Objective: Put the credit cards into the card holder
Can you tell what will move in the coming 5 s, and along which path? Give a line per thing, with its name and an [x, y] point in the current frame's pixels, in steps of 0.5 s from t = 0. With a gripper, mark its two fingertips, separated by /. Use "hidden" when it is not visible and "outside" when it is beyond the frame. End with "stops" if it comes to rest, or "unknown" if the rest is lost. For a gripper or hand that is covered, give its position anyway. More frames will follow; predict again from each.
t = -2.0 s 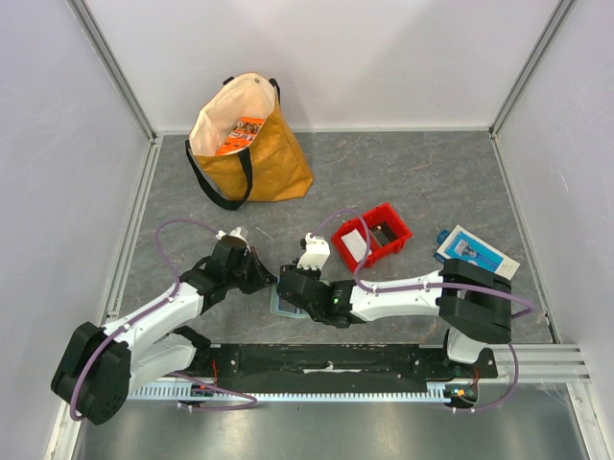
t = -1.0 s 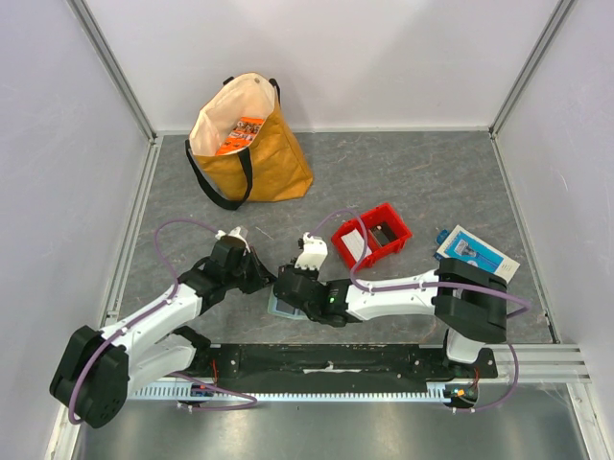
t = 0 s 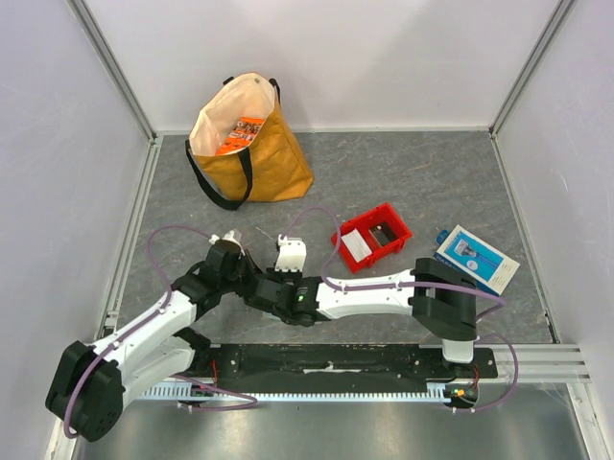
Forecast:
robot's left gripper: [273, 282]/[273, 282] [272, 284]/[272, 284] [274, 283]/[274, 283] [274, 282]/[274, 282] [274, 282]/[274, 282] [274, 282]/[274, 282] [274, 282]/[274, 282] [272, 287]/[272, 287] [269, 295]/[269, 295] stops
robot's right gripper: [276, 281]/[276, 281] [275, 285]/[275, 285] [280, 286]/[280, 286] [294, 284]/[294, 284] [289, 277]/[289, 277] [279, 282]/[279, 282] [284, 286]/[284, 286] [313, 282]/[313, 282] [294, 289]/[294, 289] [299, 297]/[299, 297] [300, 301]/[300, 301]

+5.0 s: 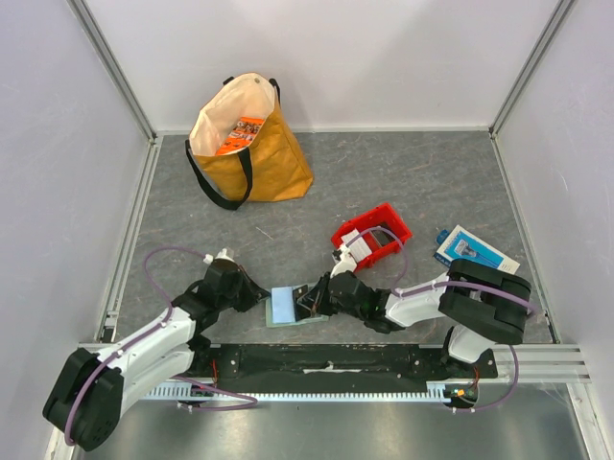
black credit card: [301, 302] [300, 301] [299, 300] [298, 300] [297, 300] [296, 300] [293, 303] stops
robot's right gripper: [299, 300]/[299, 300] [295, 300]/[295, 300] [297, 297]/[297, 297] [293, 299]/[293, 299] [294, 299]/[294, 299] [291, 300]/[291, 300] [289, 299]/[289, 299] [286, 307]/[286, 307] [281, 304]/[287, 307] [279, 302]/[295, 304] [278, 303]/[297, 304]

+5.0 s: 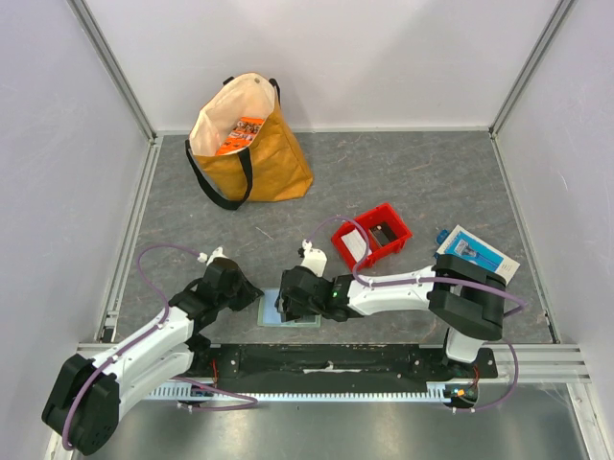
pale green card holder: [289, 309] [289, 309] [288, 309] [289, 310] [284, 310] [293, 308] [291, 309] [286, 311] [290, 304] [294, 297] [297, 291]
black credit card: [291, 307] [289, 307] [281, 308] [282, 308] [277, 308] [283, 307] [280, 308] [272, 310] [276, 302] [280, 295] [284, 289]
robot's left gripper: [261, 293]/[261, 293] [261, 293]/[261, 293] [260, 293]/[260, 293] [261, 293]/[261, 293] [260, 292]/[260, 292] [262, 294]/[262, 294] [262, 295]/[262, 295] [261, 294]/[261, 294] [261, 293]/[261, 293] [264, 286]/[264, 286] [269, 274]/[269, 274]
robot's right gripper: [278, 303]/[297, 304] [279, 304]/[298, 304] [271, 308]/[289, 308] [274, 307]/[291, 307] [269, 310]/[285, 310] [282, 302]/[300, 303] [281, 308]/[291, 307] [279, 310]/[282, 310] [290, 298]/[292, 298] [306, 258]/[323, 257] [353, 216]/[375, 217]

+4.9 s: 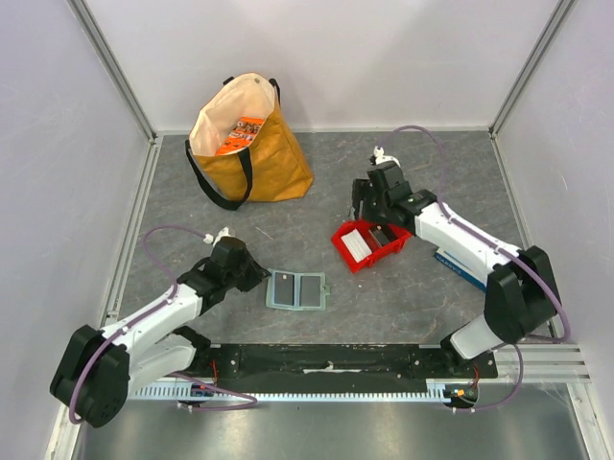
robot's right gripper: [350, 215]/[372, 216] [348, 225]/[368, 226] [345, 237]/[365, 236] [346, 239]/[366, 238] [347, 239]/[362, 238] [349, 237]/[360, 236] [356, 236]/[359, 236] [361, 235]/[363, 235] [363, 235]/[364, 235] [366, 233]/[368, 233] [368, 221]/[381, 222]

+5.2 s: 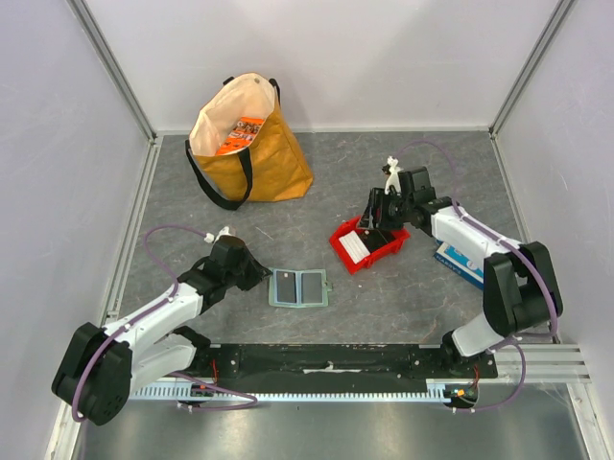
silver credit card: hidden hidden hidden hidden hidden hidden [366, 238] [366, 237] [363, 225] [326, 247] [291, 270]
robot's right gripper: [359, 225]/[372, 226] [349, 242]/[362, 242] [352, 242]/[358, 242] [355, 240]/[358, 240] [360, 238]/[361, 238] [357, 236]/[357, 236] [370, 234]/[370, 234] [365, 239]/[365, 239] [368, 218]/[368, 218] [317, 250]/[317, 250] [294, 263]/[294, 263]

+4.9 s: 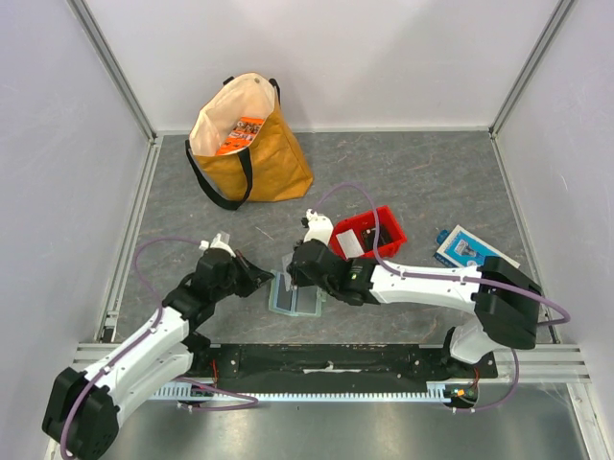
silver credit card: [288, 271] [305, 265] [294, 265] [287, 266] [287, 268] [288, 270] [291, 272] [301, 292] [300, 299] [297, 300] [294, 302]
robot's left gripper: [272, 275]/[272, 275] [279, 272]/[279, 272] [276, 273]/[276, 273] [274, 275]/[274, 275] [273, 276]/[273, 276] [273, 277]/[273, 277] [262, 297]/[262, 297] stops
robot's right gripper: [289, 266]/[289, 266] [307, 253]/[307, 253] [292, 259]/[292, 259] [288, 264]/[288, 264] [285, 265]/[285, 265] [291, 274]/[291, 274] [294, 266]/[294, 266] [298, 289]/[298, 289] [298, 296]/[298, 296] [295, 296]/[295, 296] [289, 300]/[289, 300]

